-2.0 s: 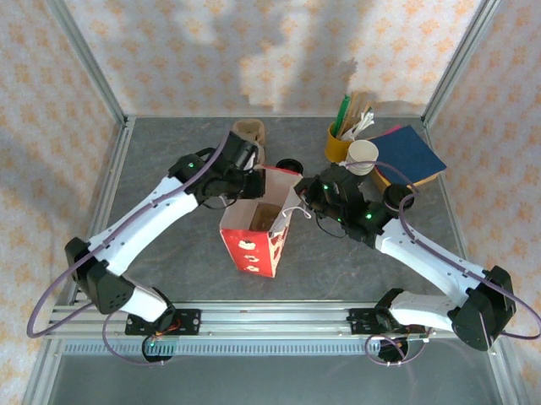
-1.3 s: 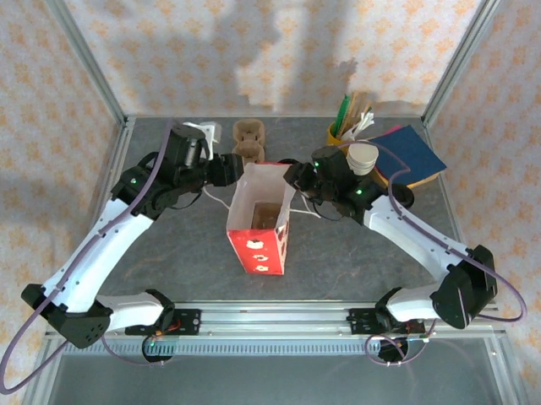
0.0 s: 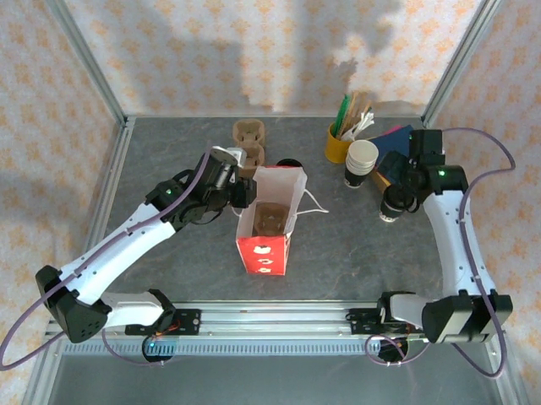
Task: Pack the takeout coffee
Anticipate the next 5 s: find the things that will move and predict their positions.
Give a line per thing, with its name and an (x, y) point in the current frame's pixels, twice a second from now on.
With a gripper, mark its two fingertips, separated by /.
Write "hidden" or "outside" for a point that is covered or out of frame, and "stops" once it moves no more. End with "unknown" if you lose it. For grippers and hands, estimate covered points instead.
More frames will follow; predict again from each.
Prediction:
red paper bag: (269, 219) (262, 217) (264, 213) (266, 207) (265, 203) (264, 198) stops
brown cardboard cup carrier: (270, 223) (268, 222) (268, 219) (268, 213) (266, 209) (264, 204) stops
robot's left gripper: (243, 186)/(253, 187) (247, 188)/(250, 188) (244, 182)/(244, 182) (237, 175)/(238, 175) (236, 169)/(237, 169) (237, 168)/(238, 168) (237, 168)/(238, 168) (238, 168)/(238, 168) (239, 168)/(239, 168) (244, 167)/(245, 167) (246, 166)/(246, 166)
robot's right gripper: (388, 167)/(416, 185) (392, 184)/(421, 201) (391, 181)/(417, 197) (393, 182)/(419, 198) (391, 189)/(414, 202) (389, 192)/(414, 205) (388, 194)/(412, 206) (387, 194)/(412, 206) (388, 190)/(416, 204) (392, 191)/(416, 203) (391, 191)/(412, 202)

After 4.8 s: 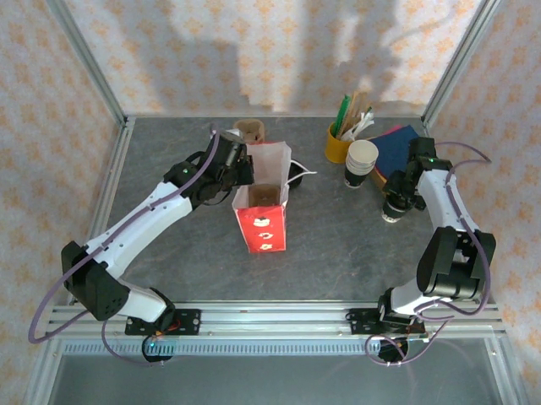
red paper bag: (262, 196) (265, 196) (265, 196) (264, 195) (263, 194) (260, 191) (256, 193) (251, 199) stops
brown cardboard cup carrier: (264, 202) (266, 202) (266, 202) (265, 201) (265, 200) (259, 198) (255, 201) (253, 206) stops
black lidded coffee cup: (397, 203) (391, 203) (356, 209) (336, 213) (321, 215) stops
robot's left gripper: (245, 166)/(246, 166) (246, 165)/(246, 165) (245, 165)/(246, 165) (243, 165)/(244, 165) (242, 164)/(242, 164) (235, 162)/(236, 162) (234, 165)/(235, 165) (225, 169)/(227, 169) stops
robot's right gripper: (392, 191)/(413, 202) (387, 193)/(407, 203) (352, 198)/(372, 206) (319, 203)/(341, 207) (310, 200)/(338, 204) (314, 194)/(341, 199) (313, 199)/(341, 202) (311, 201)/(339, 203) stops

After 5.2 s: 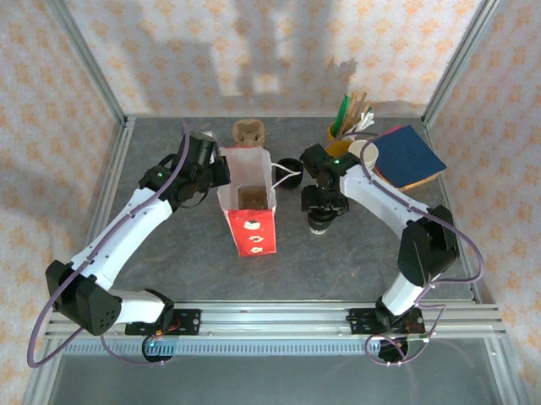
black lidded coffee cup: (320, 215) (320, 215) (320, 200) (320, 186) (319, 168) (306, 145) (262, 158) (257, 173) (252, 184) (248, 194) (251, 199)
robot's left gripper: (222, 170)/(224, 169) (223, 170)/(224, 170) (223, 170)/(224, 170) (222, 170)/(224, 169) (224, 170)/(225, 170) (224, 170)/(225, 170) (226, 170)/(227, 169) (214, 166)/(229, 162) (182, 162)/(199, 157) (182, 210)/(196, 207) (221, 222)/(230, 222)
robot's right gripper: (311, 209)/(335, 208) (311, 208)/(334, 208) (310, 209)/(334, 208) (313, 208)/(334, 207) (314, 161)/(336, 163) (304, 133)/(326, 136) (259, 155)/(281, 153) (251, 170)/(273, 168) (246, 178)/(268, 176) (238, 189)/(260, 186) (242, 193)/(263, 189)

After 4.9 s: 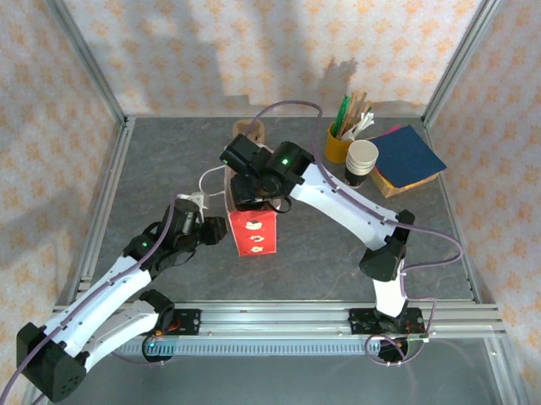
red paper bag: (252, 200) (259, 201) (261, 201) stops
black lidded coffee cup: (249, 198) (258, 200) (262, 200) (262, 200) hidden hidden hidden hidden hidden hidden hidden
robot's left gripper: (215, 224)/(224, 223) (236, 225)/(243, 224) (241, 228)/(248, 228) (240, 226)/(247, 227) (240, 227)/(247, 228) (237, 229)/(245, 230) stops
robot's right gripper: (242, 193)/(262, 189) (251, 196)/(271, 192) (256, 191)/(276, 187) (256, 195)/(275, 189) (257, 202)/(275, 196) (257, 205)/(275, 199) (259, 210)/(278, 203) stops

